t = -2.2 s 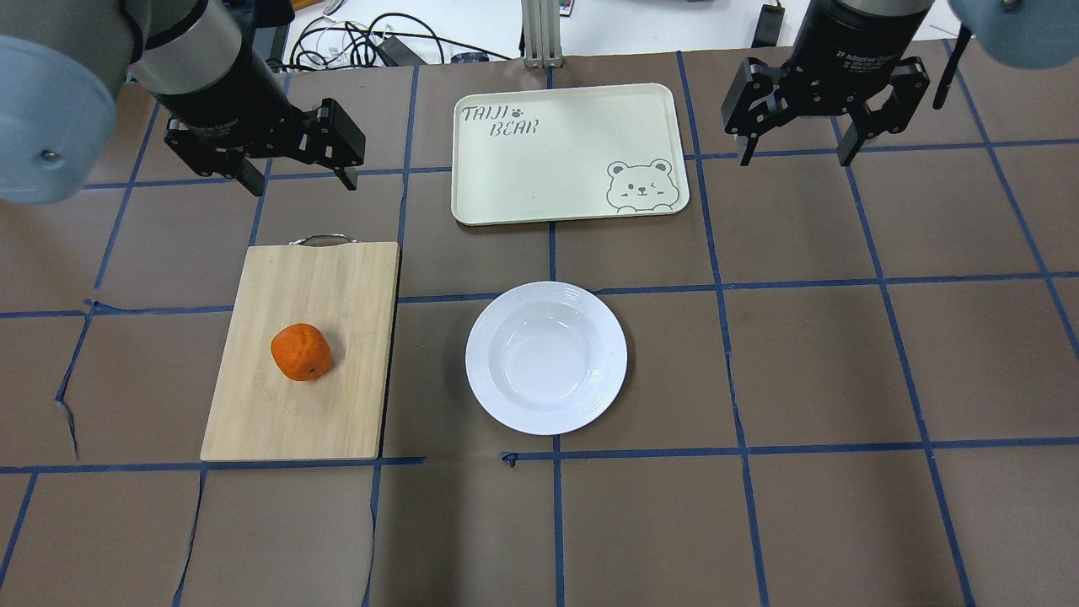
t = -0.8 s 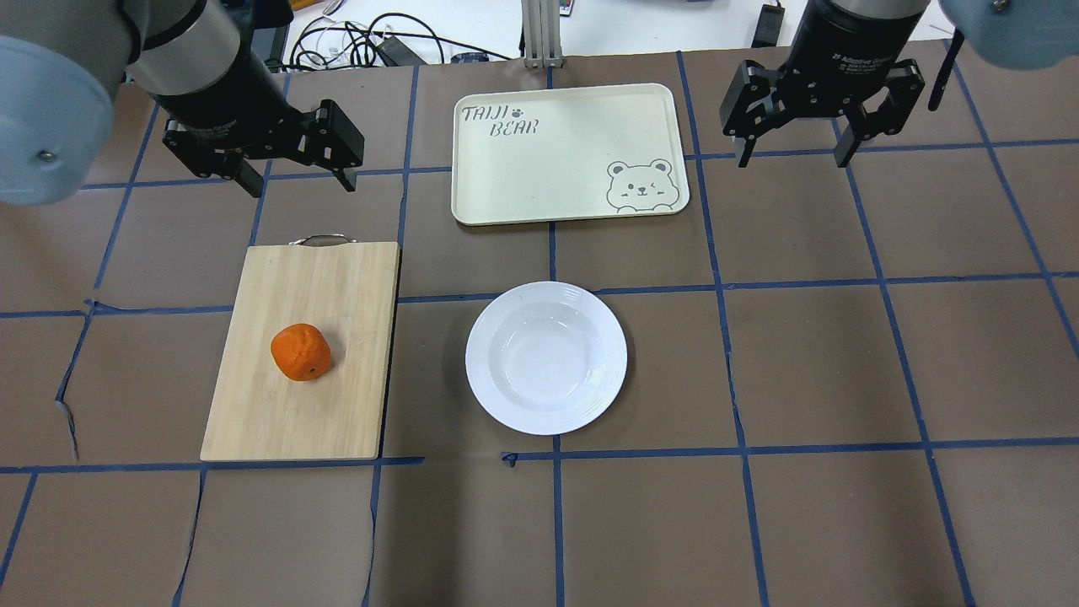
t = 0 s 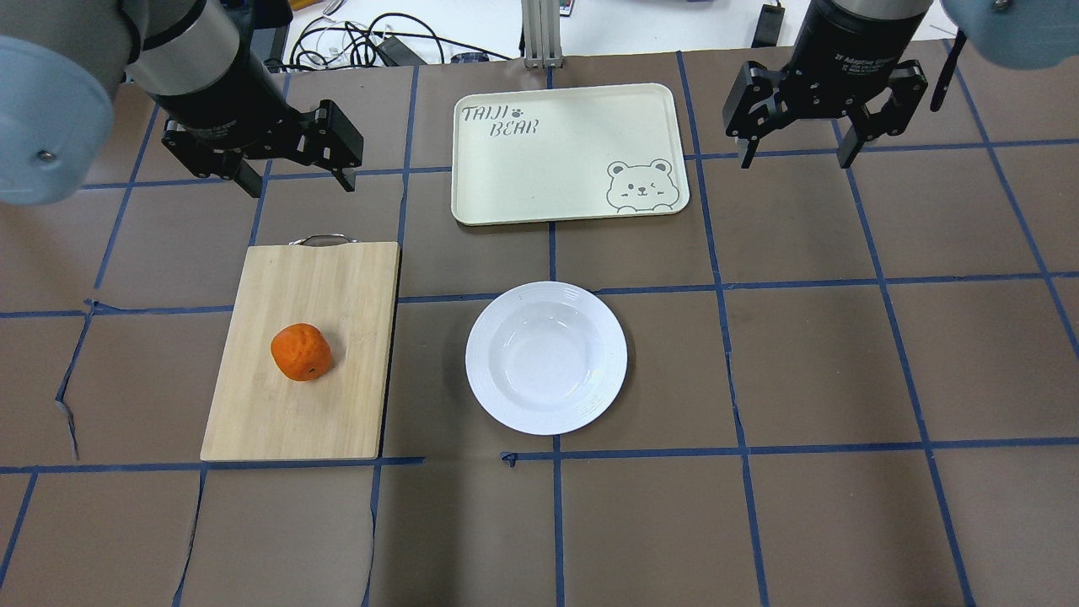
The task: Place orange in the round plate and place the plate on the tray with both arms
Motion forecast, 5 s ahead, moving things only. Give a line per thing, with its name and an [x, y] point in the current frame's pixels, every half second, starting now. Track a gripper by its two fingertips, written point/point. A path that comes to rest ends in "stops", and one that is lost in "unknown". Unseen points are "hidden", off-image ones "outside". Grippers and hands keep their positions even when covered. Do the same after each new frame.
orange: [302, 352] [302, 352] [302, 352] [302, 352] [297, 355] [300, 364] [349, 347] [460, 356] [528, 359] [567, 357] [568, 366]
robot's left gripper: [258, 194]/[344, 188] [246, 229]/[334, 225] [245, 309]/[317, 324] [262, 330]/[313, 363] [279, 335]/[323, 370] [287, 340]/[320, 366] [317, 326]/[356, 343] [464, 345]/[510, 345] [522, 356]/[568, 355] [497, 308]/[562, 307] [428, 260]/[502, 251]

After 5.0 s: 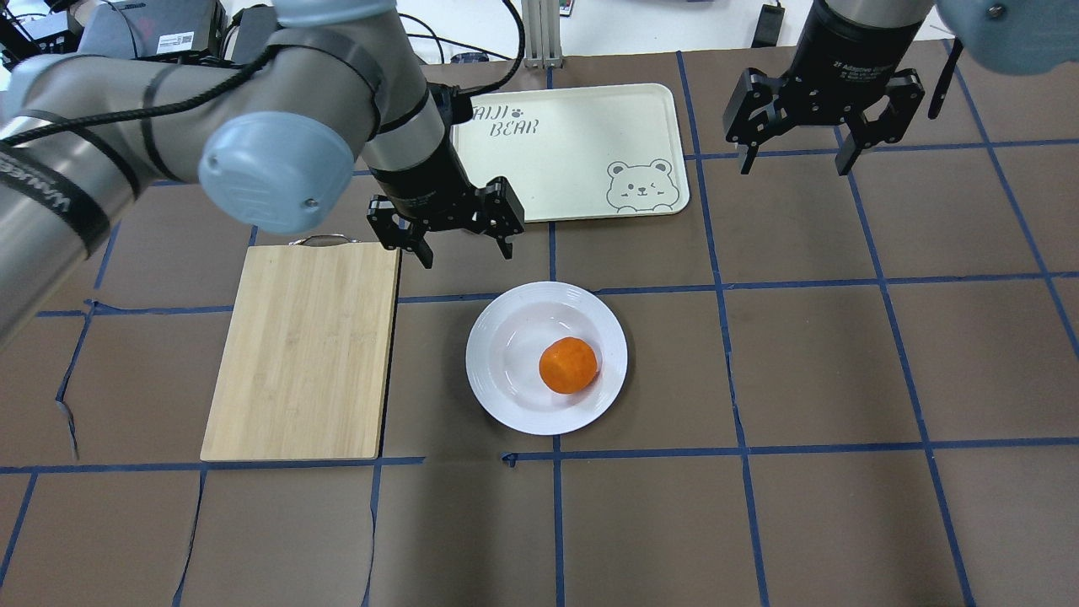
orange: [568, 366] [550, 369] [547, 362] [548, 364] [548, 364] [548, 364] [545, 333] [542, 287] [539, 247] [537, 208] [537, 145]
white round plate: [546, 357] [546, 357] [546, 357] [546, 357] [546, 357] [546, 357] [546, 347] [548, 317] [552, 276] [556, 234] [555, 168]
robot's left gripper: [428, 260]/[502, 251] [378, 244]/[463, 235] [287, 219]/[376, 209] [254, 205]/[342, 193] stops
robot's right gripper: [744, 171]/[832, 173] [688, 224]/[760, 232] [634, 266]/[692, 277] [593, 279]/[644, 288] [573, 294]/[622, 300] [566, 317]/[609, 320] [577, 318]/[593, 320] [583, 303]/[591, 303] [584, 279]/[588, 279] [598, 209]/[602, 209] [595, 138]/[599, 138]

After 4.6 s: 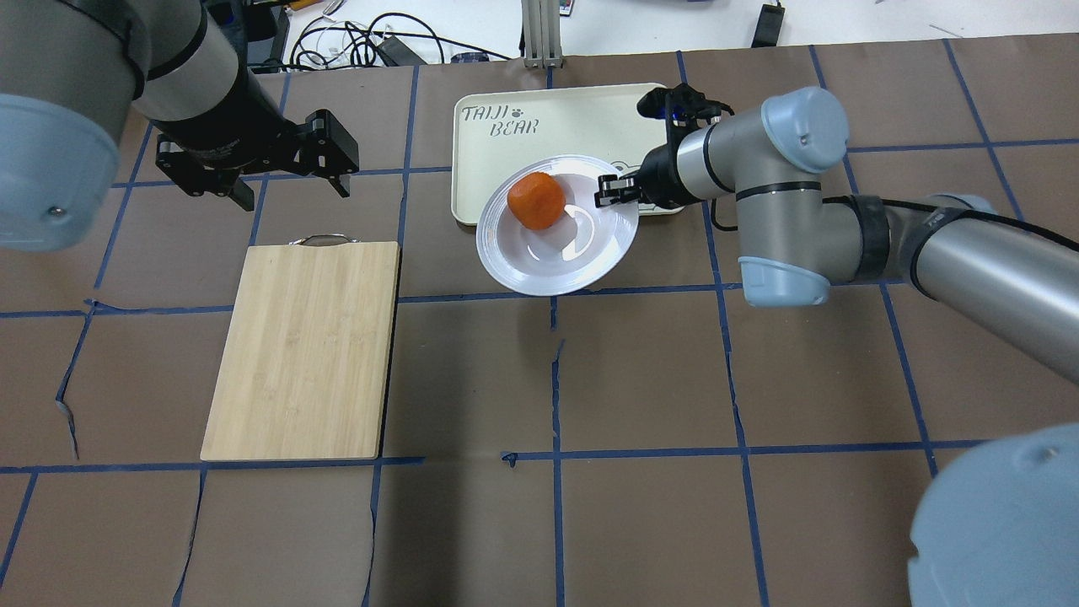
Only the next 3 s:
orange: [536, 201] [538, 132] [535, 129] [533, 132] [532, 143] stops
white round plate: [556, 226] [555, 154] [551, 149] [546, 150] [542, 158] stops
robot's right gripper: [600, 192]/[604, 192] [595, 130]/[598, 130] [588, 119]/[591, 119] [584, 133]/[587, 133] [580, 132]/[600, 135] [597, 101]/[643, 106] [656, 112]/[718, 119]

